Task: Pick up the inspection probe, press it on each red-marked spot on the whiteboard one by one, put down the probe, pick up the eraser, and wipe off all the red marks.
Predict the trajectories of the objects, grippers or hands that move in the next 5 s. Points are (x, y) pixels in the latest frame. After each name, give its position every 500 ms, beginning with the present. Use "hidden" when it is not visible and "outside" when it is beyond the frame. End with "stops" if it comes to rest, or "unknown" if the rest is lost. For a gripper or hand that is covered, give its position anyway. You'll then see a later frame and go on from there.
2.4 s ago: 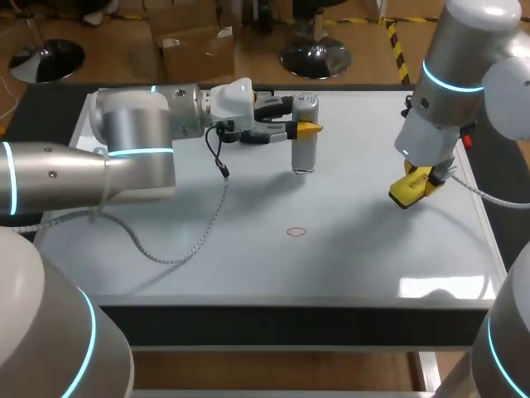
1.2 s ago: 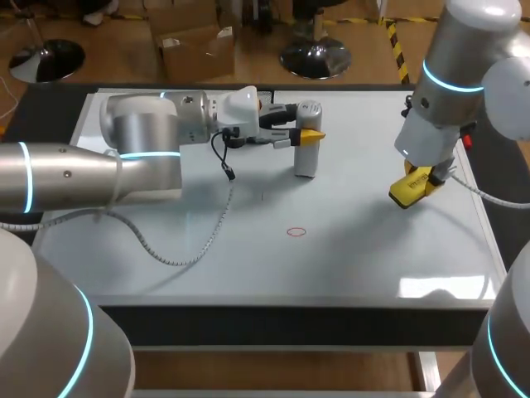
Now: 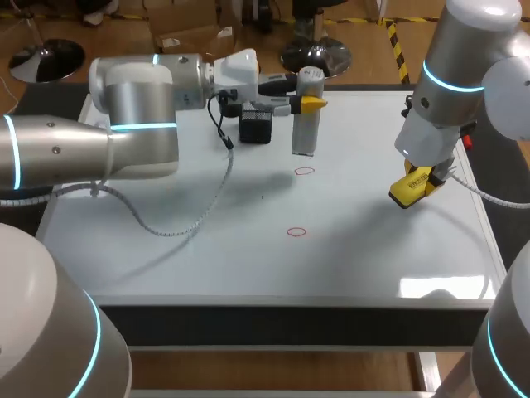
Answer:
silver inspection probe: (307, 111) (310, 76) (314, 49) (314, 47) (313, 45) (313, 43) hidden hidden hidden hidden hidden
yellow whiteboard eraser: (413, 186) (413, 186) (413, 186) (406, 183) (400, 180) (386, 176) (346, 171) (307, 166) (295, 165) (302, 167) (309, 169)
robot's left gripper: (317, 90) (320, 53) (323, 26) (322, 22) stops
robot's right gripper: (421, 182) (421, 182) (421, 182) (421, 182) (421, 182) (391, 169) (338, 160) (300, 158) (290, 160) (294, 165) (306, 165)

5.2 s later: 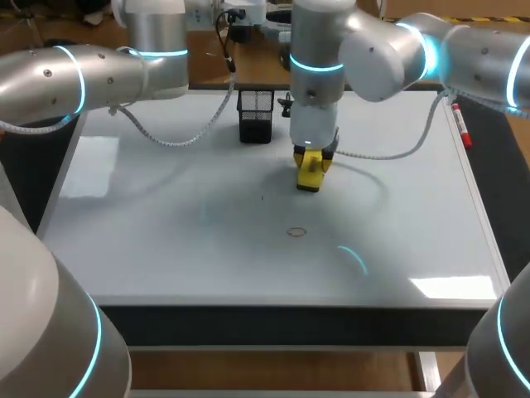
silver inspection probe: hidden (313, 43) (313, 43) (313, 43) (313, 43) (313, 43) (314, 47) (317, 68) (323, 104) (317, 148) (308, 173)
yellow whiteboard eraser: (311, 170) (326, 169) (356, 165) (396, 173) (416, 183) (419, 184) stops
robot's left gripper: (322, 22) (322, 22) (322, 22) (322, 22) (322, 22) (322, 22) (325, 23) (328, 43) (335, 83) (332, 129) (320, 154)
robot's right gripper: (315, 166) (330, 164) (363, 157) (405, 168) (425, 178) stops

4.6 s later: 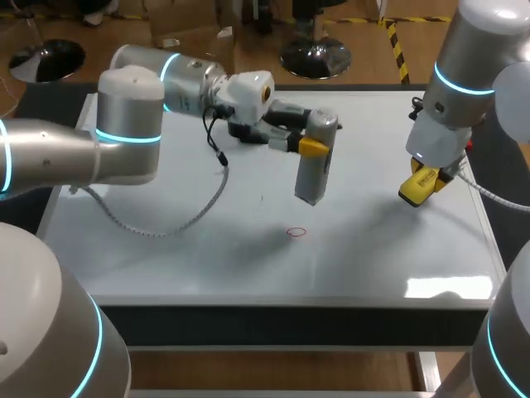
silver inspection probe: (316, 157) (306, 177) (303, 190) (300, 193) (300, 194) (299, 193) (296, 191) (292, 188) (268, 167) (242, 150) (215, 135)
robot's left gripper: (329, 135) (320, 157) (316, 170) (313, 174) (313, 176) (312, 176) (310, 177) (305, 172) (281, 153) (247, 131) (219, 115)

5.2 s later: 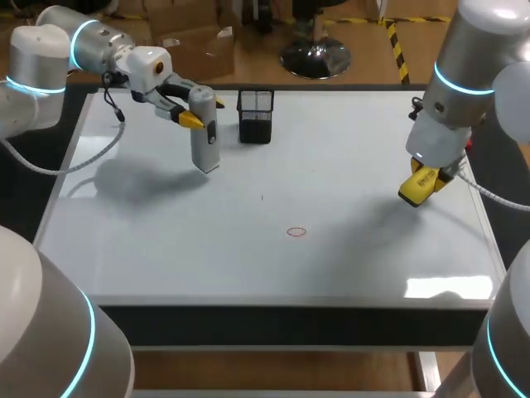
yellow whiteboard eraser: (421, 185) (421, 185) (416, 189) (389, 207) (343, 223) (300, 230) (273, 227) (284, 228) (295, 229) (307, 225) (319, 217)
robot's left gripper: (210, 111) (199, 109) stops
robot's right gripper: (428, 179) (428, 179) (428, 179) (395, 202) (346, 217) (297, 225) (274, 221) (277, 223) (293, 225) (314, 225) (329, 218)

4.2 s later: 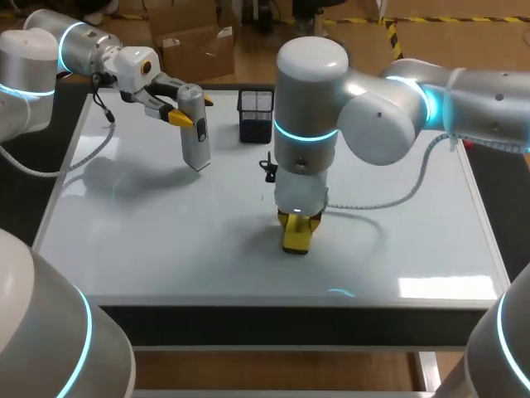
yellow whiteboard eraser: (299, 230) (312, 222) (325, 214) (330, 210) (334, 197) (335, 165) (331, 145) (325, 134) (323, 131) stops
robot's right gripper: (300, 225) (323, 225) (330, 210) (331, 203) (335, 192) (337, 159) (329, 136) (327, 128) (323, 126) (324, 127) (338, 123)

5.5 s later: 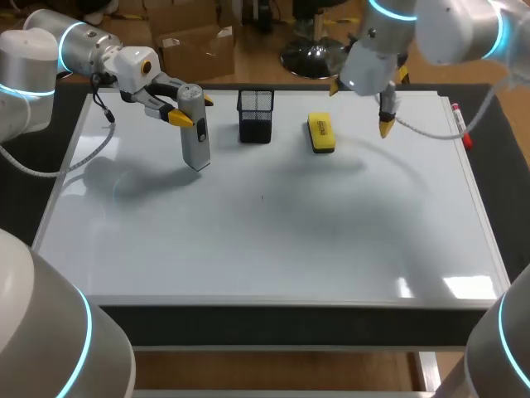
silver inspection probe: (194, 128) (194, 128) (194, 128) (194, 128) (196, 109) (210, 86) (227, 64) (240, 56) (249, 60) (253, 65) (255, 68)
robot's left gripper: (199, 109) (199, 109) (198, 109) (199, 109) (202, 91) (212, 58) (235, 36) (246, 35) (256, 36) (260, 42) (262, 46)
robot's right gripper: (359, 116) (374, 102) (389, 96) stops

